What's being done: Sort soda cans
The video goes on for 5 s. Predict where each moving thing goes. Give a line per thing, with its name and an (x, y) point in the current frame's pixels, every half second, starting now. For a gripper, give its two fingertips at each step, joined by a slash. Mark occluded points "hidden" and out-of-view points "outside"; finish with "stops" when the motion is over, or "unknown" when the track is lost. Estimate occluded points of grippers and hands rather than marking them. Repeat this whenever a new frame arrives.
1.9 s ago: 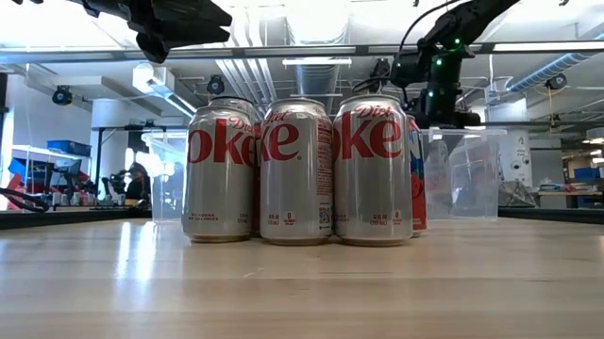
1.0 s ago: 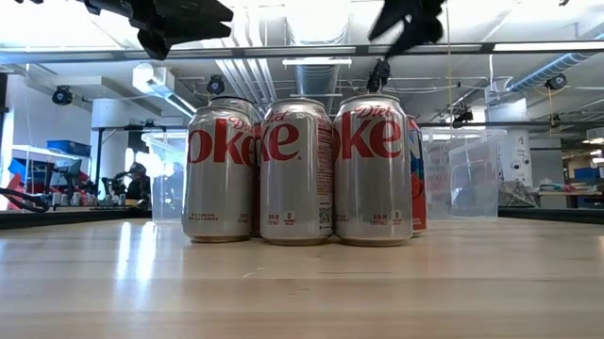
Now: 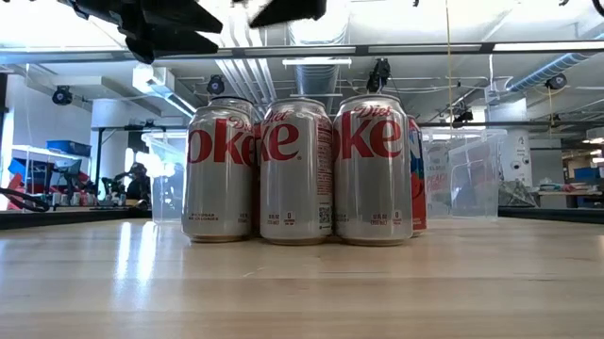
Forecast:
slim white peach drink can: hidden hidden hidden hidden hidden (298, 135) (306, 49) (377, 40) (420, 90) (422, 132) (421, 150)
right gripper: (233, 0)/(250, 26) (255, 72)/(278, 85) (271, 105)/(291, 115) (275, 113)/(293, 122) (291, 127)/(300, 134) (289, 89)/(319, 89) (303, 12)/(333, 20) (369, 6)/(395, 6) (406, 61)/(432, 60) (407, 103)/(435, 101) (407, 121)/(433, 120)

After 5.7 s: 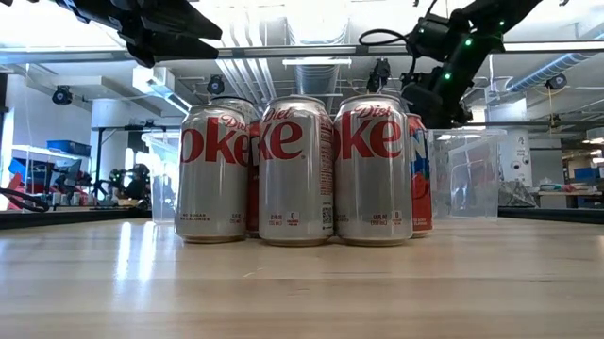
left gripper: (222, 34)/(219, 55) (222, 31)/(219, 52) (224, 26)/(220, 48) (215, 37)/(211, 58) (177, 73)/(174, 90) (164, 90)/(162, 104) (168, 93)/(165, 105) (171, 92)/(168, 104) stops
right gripper: (407, 146)/(431, 147) (403, 144)/(432, 146) (388, 109)/(412, 115) (354, 41)/(367, 57) (309, 12)/(319, 37) (238, 5)/(251, 34) (183, 27)/(202, 52) (185, 62)/(211, 80) (206, 95)/(238, 105) (209, 106)/(241, 115) (211, 115)/(243, 122)

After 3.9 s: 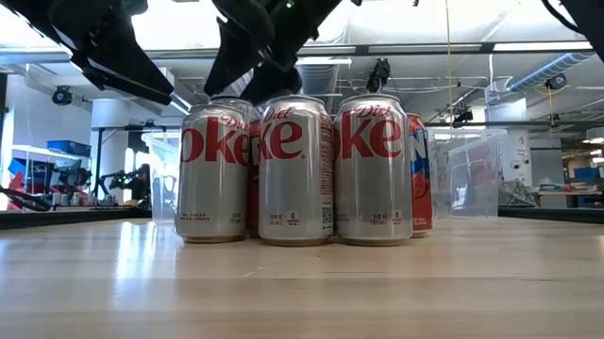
slim silver can: (233, 166) (232, 166) (230, 166) (230, 164) (243, 55) (326, 8) (386, 40) (447, 72) (457, 112) (454, 155) (454, 165)
left gripper: (173, 90)/(170, 102) (173, 90)/(170, 102) (174, 90)/(171, 102) (176, 89)/(172, 100) (178, 92)/(174, 103) (191, 87)/(187, 95) (210, 94)/(204, 102) (230, 102)/(222, 110) (236, 104)/(227, 112) stops
right gripper: (206, 92)/(238, 104) (209, 104)/(241, 113) (211, 115)/(243, 122) (211, 113)/(243, 121) (235, 16)/(271, 26) outside outside (448, 53)/(471, 49) (445, 86)/(469, 84) (441, 127)/(467, 127) (440, 139)/(467, 139)

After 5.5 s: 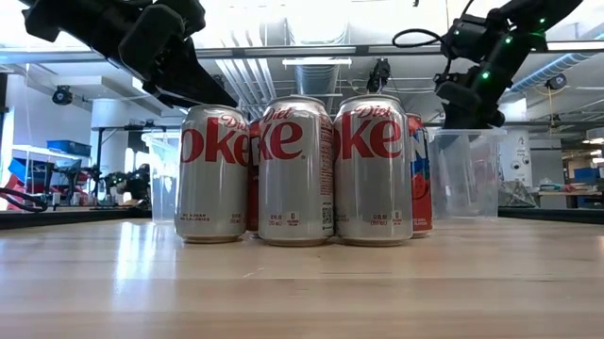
red Fanta can: (401, 175) (401, 175) (401, 175) (401, 175) (401, 175) (401, 175) (401, 175) (396, 137) (389, 90) (343, 44) hidden
left gripper: (238, 105)/(229, 112) (238, 105)/(229, 112) (238, 105)/(229, 112) (238, 74)/(236, 91) (238, 89)/(236, 103) (237, 91)/(235, 103) (236, 92)/(234, 104) (235, 89)/(233, 102) (234, 85)/(233, 99) (235, 81)/(234, 96) (238, 78)/(237, 94)
right gripper: (440, 151)/(466, 151) (439, 151)/(468, 152) (441, 126)/(459, 130) (412, 57)/(418, 72) (388, 73)/(385, 79) (399, 106)/(380, 105) (409, 138)/(375, 131) (404, 110)/(370, 101) (395, 68)/(365, 56) (344, 24)/(355, 30) (308, 98)/(324, 101)

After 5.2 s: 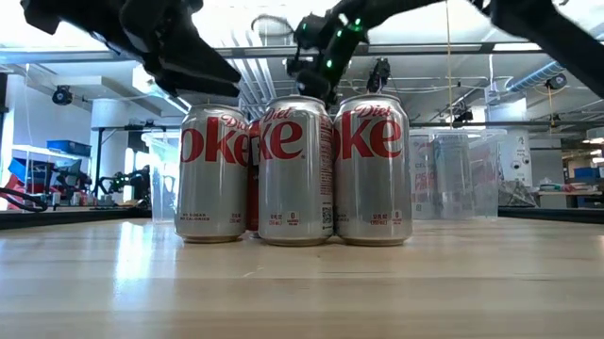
left gripper: (241, 76)/(240, 92) (240, 90)/(238, 102) (226, 79)/(227, 89) (225, 80)/(225, 91) (219, 89)/(220, 98) (196, 135)/(191, 143) (196, 147)/(190, 154) (195, 151)/(190, 157) (196, 150)/(190, 155) (198, 145)/(192, 152) (202, 137)/(195, 147)
right gripper: (298, 128)/(314, 130) (291, 158)/(309, 160) (291, 162)/(309, 164) (287, 160)/(312, 162) (284, 137)/(310, 139) (247, 94)/(264, 87) (246, 122)/(264, 123) (244, 139)/(262, 142) (243, 143)/(261, 145) (257, 101)/(275, 104) (278, 32)/(300, 36)

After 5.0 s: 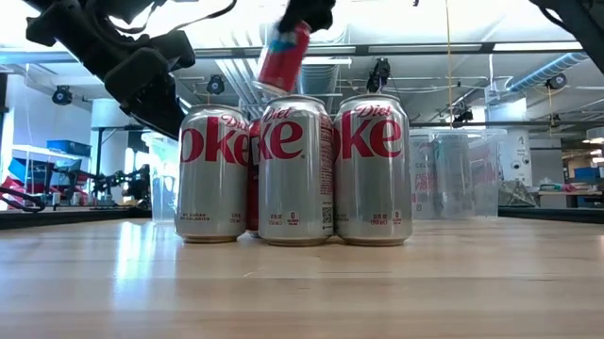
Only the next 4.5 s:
red Fanta can: (283, 57) (319, 101) hidden hidden hidden hidden hidden hidden hidden hidden
right gripper: (278, 32)/(300, 36) (313, 108)/(333, 106) (322, 153)/(343, 155) (323, 160)/(350, 162) (310, 115)/(326, 113) (319, 112)/(323, 106) (332, 123)/(325, 115) (334, 140)/(325, 131) (335, 151)/(325, 142) (311, 41)/(321, 38)

